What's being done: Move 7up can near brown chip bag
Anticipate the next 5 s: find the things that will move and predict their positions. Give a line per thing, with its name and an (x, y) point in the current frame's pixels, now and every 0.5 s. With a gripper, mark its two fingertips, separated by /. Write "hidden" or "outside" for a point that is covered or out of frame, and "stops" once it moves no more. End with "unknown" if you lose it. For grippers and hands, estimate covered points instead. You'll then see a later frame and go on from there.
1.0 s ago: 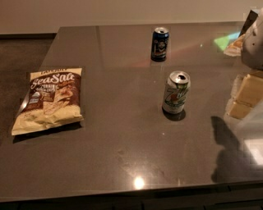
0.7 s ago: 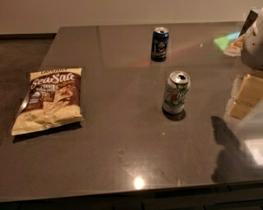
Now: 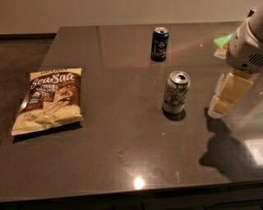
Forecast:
white and green 7up can: (176, 92) (176, 92) (176, 92) (175, 91) (173, 87) (166, 83) (149, 83) (133, 85) (118, 85) (109, 87) (103, 88)
robot gripper: (214, 115)/(215, 55) (199, 112)/(204, 59) (184, 108)/(192, 63) (174, 103)/(183, 67) (171, 95)/(177, 73) (164, 88)/(168, 75) (148, 88)/(152, 75) (130, 90)/(135, 76) (115, 90)/(120, 77) (105, 92)/(111, 78) (100, 93)/(105, 80)

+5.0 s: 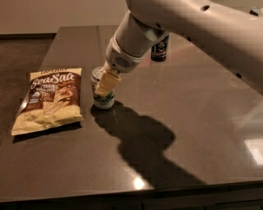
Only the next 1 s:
robot gripper: (100, 93)/(105, 80) (95, 94)/(103, 77) (92, 100)/(104, 71)

